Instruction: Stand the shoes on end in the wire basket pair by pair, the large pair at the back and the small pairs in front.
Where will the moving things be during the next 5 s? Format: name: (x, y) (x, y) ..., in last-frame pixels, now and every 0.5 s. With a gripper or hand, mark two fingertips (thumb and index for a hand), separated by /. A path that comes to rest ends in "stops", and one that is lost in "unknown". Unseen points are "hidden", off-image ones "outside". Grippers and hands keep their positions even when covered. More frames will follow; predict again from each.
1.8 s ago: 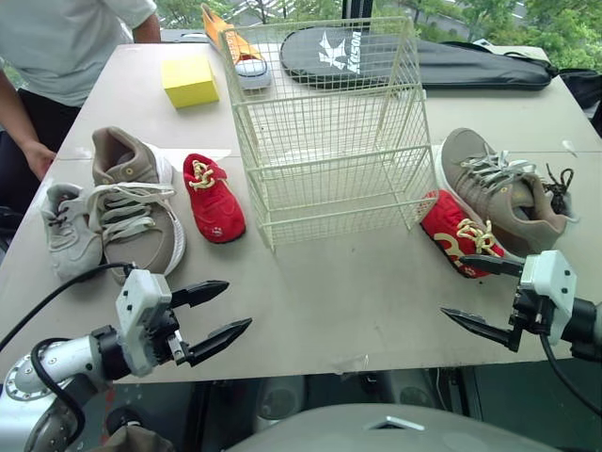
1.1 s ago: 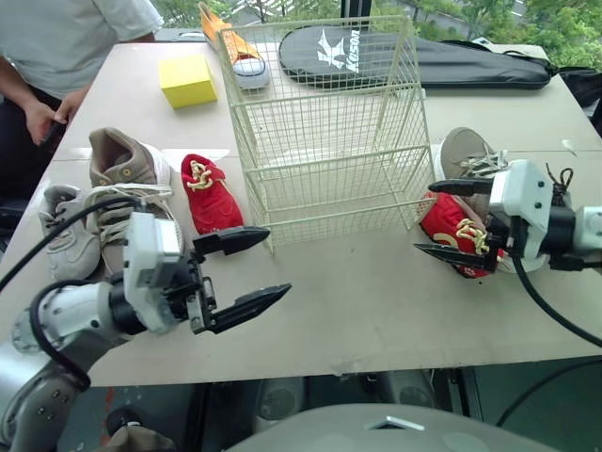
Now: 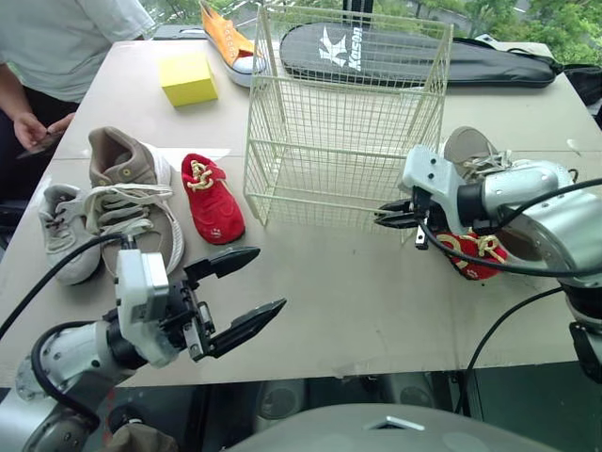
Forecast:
large taupe sneaker: (501, 196) (501, 196) (501, 196) (501, 196) (502, 195) (527, 154) (568, 87) (466, 56) (383, 140) (316, 206) (316, 193)
left gripper: (261, 250)/(287, 299) (271, 229)/(295, 279) (336, 209)/(354, 259) (366, 223)/(377, 282) (367, 248)/(379, 320) (354, 213)/(367, 273) (335, 143)/(346, 176) (245, 23)/(251, 40) (272, 93)/(273, 116) (294, 152)/(289, 179) (295, 151)/(287, 178)
right gripper: (378, 208)/(373, 221) (388, 175)/(377, 221) (528, 202)/(492, 232) (575, 229)/(529, 243) (545, 234)/(518, 239) outside outside (578, 83)/(583, 92) (480, 108)/(488, 125) (401, 129)/(411, 150) (401, 123)/(408, 144)
hand on the right: (48, 130)/(46, 148) (47, 133)/(46, 147) (54, 127)/(51, 143) (55, 125)/(52, 142) (56, 125)/(52, 142) (58, 126)/(54, 142) (60, 126)/(56, 142) outside outside outside outside

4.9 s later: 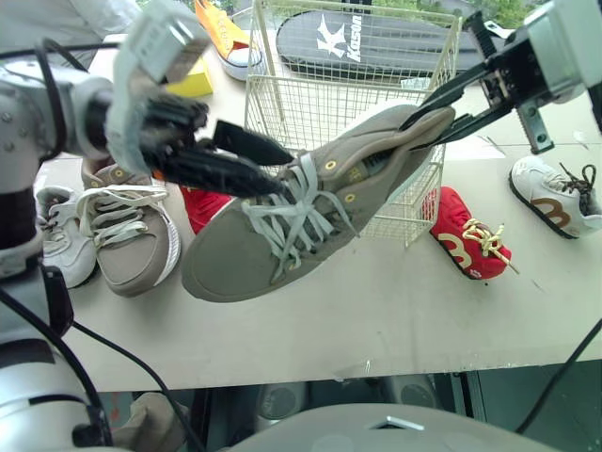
large taupe sneaker: (316, 202) (318, 158) (320, 114) (323, 71) (338, 67) (353, 63) (386, 34) (416, 16) (415, 40) (409, 65) (414, 68)
large taupe sneaker: (129, 215) (130, 213) (131, 211) (133, 209) (132, 209) (131, 210) (129, 211) (128, 211) (133, 208) (137, 205) (138, 205)
small white shoe: (66, 237) hidden hidden hidden hidden (66, 237) (64, 239) (63, 239) (70, 234) (75, 230) (75, 230)
left gripper: (295, 160)/(287, 188) (293, 115)/(289, 139) (290, 70)/(292, 89) (288, 25)/(294, 40) (301, 23)/(319, 40) (315, 21)/(343, 41) (322, 58)/(361, 85) (317, 81)/(364, 112) (285, 103)/(328, 135) (256, 144)/(291, 180) (271, 164)/(302, 204)
right gripper: (398, 130)/(409, 150) (414, 93)/(405, 119) (430, 56)/(402, 88) (446, 20)/(398, 57) (421, 21)/(391, 47) (396, 22)/(384, 37) outside outside (458, 20)/(440, 34) (480, 41)/(437, 81) (510, 60)/(461, 117)

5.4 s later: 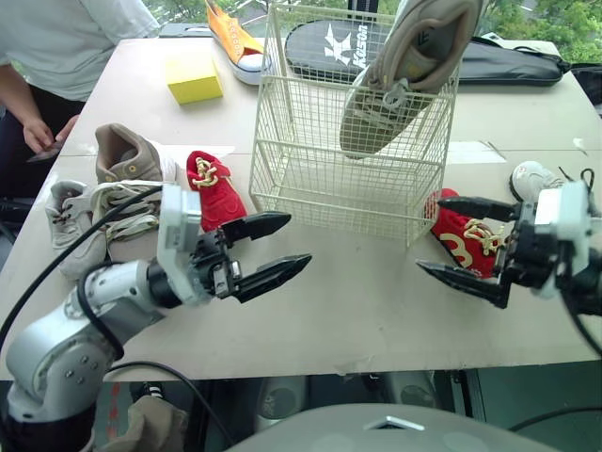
cream wire basket: (358, 121) (361, 122) (361, 122) (364, 122) (371, 122) (373, 122) (371, 122) (373, 124) (370, 130) stops
large taupe sneaker: (414, 68) (417, 70) (417, 70) (421, 70) (430, 70) (433, 70) (431, 70) (433, 70) (428, 73) stops
large taupe sneaker: (139, 204) (143, 203) (143, 203) (148, 204) (162, 170) (207, 27) (324, 7) (344, 17) (336, 33) (353, 53) (344, 68)
small white shoe: (559, 201) (559, 204) (559, 204) (562, 206) (568, 208) stops
small white shoe: (75, 230) (79, 228) (79, 228) (82, 225) (87, 219) (89, 217) (87, 219) (93, 217) (100, 220) stops
left gripper: (292, 217)/(312, 255) (138, 202)/(151, 202) (132, 211)/(141, 210) (134, 217)/(140, 215) (139, 177)/(147, 174) (122, 5)/(134, 3) outside (296, 1)/(316, 3) (291, 7)/(318, 16) (251, 44)/(298, 63) (286, 113)/(314, 145)
right gripper: (436, 202)/(416, 262) (394, 201)/(386, 274) (387, 198)/(382, 276) (382, 193)/(378, 275) (382, 182)/(376, 263) (405, 159)/(384, 233) (446, 129)/(401, 199) (462, 123)/(411, 191) (500, 123)/(443, 180) (494, 126)/(439, 182) (536, 178)/(485, 219)
hand on the left: (53, 140)/(42, 152) (56, 139)/(46, 150) (54, 139)/(44, 150) (56, 137)/(46, 148) (61, 132)/(51, 143) outside (59, 125)/(46, 135) (65, 124)/(53, 136) (74, 134)/(63, 144) (71, 132)/(58, 143) (68, 133)/(56, 145)
hand on the right: (56, 139)/(56, 150) (60, 137)/(58, 149) (58, 136)/(57, 148) (61, 133)/(59, 146) (67, 128)/(63, 142) outside (64, 122)/(60, 137) (71, 123)/(66, 137) (81, 131)/(76, 145) stops

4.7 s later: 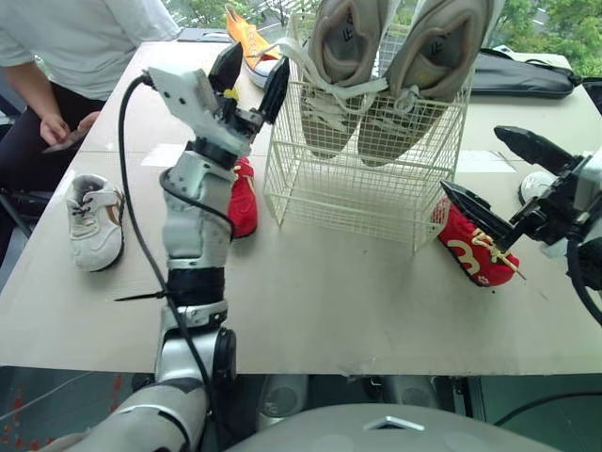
small white shoe: (565, 211) (565, 211) (565, 211) (565, 211) (572, 211) (564, 195) (499, 196) (442, 200) (416, 154) (409, 135) (421, 121)
small white shoe: (96, 222) (96, 222) (96, 222) (93, 224) (94, 223) (96, 222) (86, 225) (84, 226) stops
left gripper: (239, 42)/(286, 56) (317, 159)/(332, 204) (372, 183)/(383, 234) (384, 188)/(392, 239) (384, 182)/(393, 231) (378, 138)/(387, 170) (394, 126)/(400, 137) (408, 169)/(413, 178) (392, 147)/(398, 157) (384, 134)/(390, 145) (364, 147)/(370, 166)
right gripper: (494, 129)/(440, 182) (564, 210)/(515, 245) (580, 228)/(566, 238) (577, 233)/(573, 237) outside outside (546, 165)/(542, 194) (485, 155)/(491, 183) (479, 150)/(471, 186) (463, 147)/(446, 171) (454, 129)/(440, 141)
hand on the left: (69, 133)/(56, 144) (68, 133)/(56, 145) (67, 132)/(55, 144) (64, 134)/(52, 146) (67, 134)/(55, 145) (61, 135)/(50, 147) (55, 137)/(45, 149) stops
hand on the right: (79, 126)/(72, 143) (77, 129)/(72, 144) (79, 124)/(72, 143) (77, 126)/(70, 144) (78, 126)/(72, 143) (80, 125)/(73, 142) (67, 132)/(62, 145) (63, 127)/(57, 146) stops

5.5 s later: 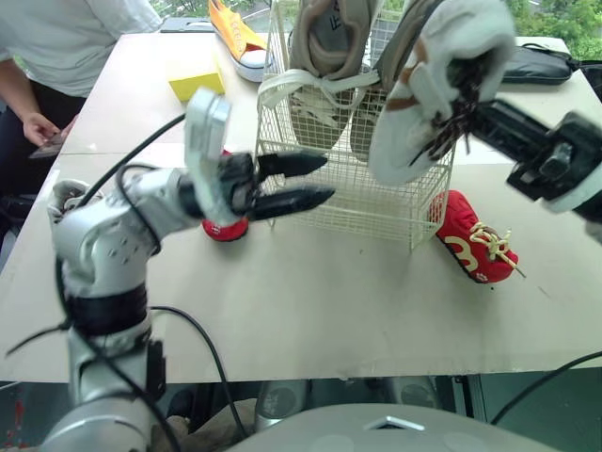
cream wire basket: (360, 121) (361, 121) (362, 121) (362, 121) (360, 121) (367, 122) (373, 122) (379, 122) (383, 121) stops
large taupe sneaker: (420, 69) (421, 69) (422, 69) (422, 69) (420, 69) (427, 69) (434, 70) (440, 71) (445, 72) stops
large taupe sneaker: (330, 64) (331, 64) (332, 65) (333, 65) (330, 65) (337, 64) (344, 64) (351, 64) (358, 64) (358, 63) (365, 66)
small white shoe: (440, 89) (430, 108) (419, 126) (414, 133) (411, 133) (417, 134) (423, 135) (428, 136) stops
small white shoe: (78, 229) (80, 228) (81, 227) (81, 228) (78, 229) (83, 224) (90, 220) (105, 148) (227, 70) (313, 57) (335, 76)
left gripper: (328, 159)/(336, 191) (325, 163)/(339, 199) (321, 166)/(341, 206) (287, 159)/(311, 192) (163, 172)/(182, 179) (44, 211)/(52, 210) (74, 222)/(80, 221) (94, 152)/(100, 157) (206, 75)/(217, 83) (280, 48)/(297, 61) (302, 70)/(314, 91)
right gripper: (475, 100)/(464, 112) (462, 116)/(446, 130) (450, 131)/(428, 149) (470, 130)/(438, 173) (432, 144)/(414, 222) (377, 163)/(377, 255) (385, 166)/(382, 258) (394, 169)/(388, 257) (431, 170)/(410, 245) (494, 166)/(448, 227) (511, 170)/(459, 226)
hand on the left: (58, 130)/(46, 145) (60, 130)/(48, 145) (61, 130)/(49, 145) (62, 131)/(49, 145) (58, 132)/(45, 146) (64, 127)/(50, 140) (66, 127)/(53, 139) (68, 125)/(57, 136) (71, 122)/(61, 133) (75, 125)/(64, 135) (90, 129)/(78, 139)
hand on the right: (62, 133)/(57, 147) (63, 133)/(59, 147) (64, 134)/(60, 147) (64, 134)/(60, 147) (60, 135)/(56, 147) (65, 130)/(61, 144) (65, 123)/(61, 142) outside outside (82, 125)/(77, 138) (94, 129)/(88, 142)

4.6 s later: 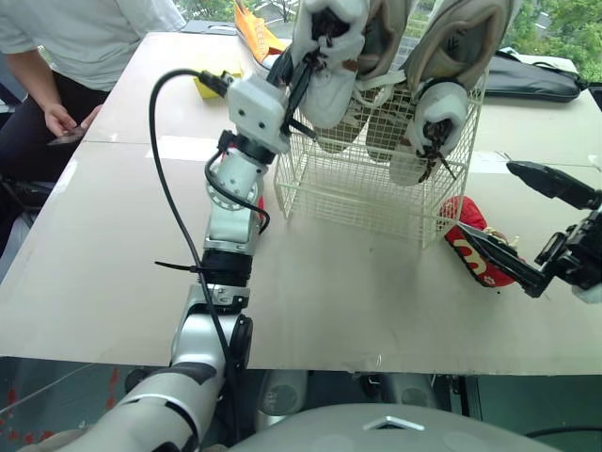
large taupe sneaker: (444, 72) (446, 75) (441, 79) (432, 78) (440, 77) (433, 75) (437, 75) (445, 75) (438, 72) (433, 70) (433, 69)
large taupe sneaker: (358, 63) (367, 67) (365, 73) (354, 73) (357, 72) (348, 71) (353, 71) (359, 70) (351, 68) (345, 66) (347, 65)
small white shoe: (431, 134) (433, 139) (429, 143) (420, 141) (428, 140) (421, 138) (425, 139) (431, 139) (427, 136) (424, 134) (423, 132)
small white shoe: (330, 55) (337, 82) (338, 96) (342, 134) (344, 133) (338, 131) (341, 132) (347, 132) (341, 130) (336, 128) (338, 126)
small red shoe: (482, 243) (483, 245) (483, 247) (477, 244) (481, 245) (478, 242) (482, 243) (504, 249) (487, 223) (447, 209) (398, 181)
left gripper: (294, 42)/(313, 56) (304, 77)/(314, 100) (305, 99)/(318, 115) (283, 137)/(312, 159) (277, 153)/(298, 180) (342, 220)/(345, 274) (359, 216)/(362, 268) (364, 210)/(364, 262) (403, 172)/(407, 199) (417, 166)/(423, 178) (391, 162)/(397, 172)
right gripper: (506, 165)/(456, 223) (512, 171)/(460, 227) (512, 171)/(460, 227) (503, 180)/(454, 236) (499, 212)/(461, 257) (536, 277)/(494, 300) (516, 266)/(473, 277) (532, 271)/(518, 277) (541, 218)/(538, 241) (510, 182)/(517, 214) (476, 158)/(476, 207)
hand on the left: (76, 125)/(65, 136) (93, 130)/(81, 139) (102, 137)/(89, 148) (90, 140)/(78, 151) (80, 130)/(67, 142) (74, 135)/(61, 146) (78, 130)/(65, 142) (83, 128)/(70, 140) (74, 130)/(61, 142) (68, 131)/(55, 143) (67, 130)/(55, 143)
hand on the right: (82, 125)/(77, 138) (97, 130)/(91, 143) (103, 139)/(98, 151) (91, 143)/(87, 154) (82, 134)/(77, 147) (76, 137)/(72, 150) (79, 134)/(75, 147) (85, 132)/(80, 145) (76, 133)/(72, 146) (70, 134)/(66, 146) (70, 134)/(66, 146)

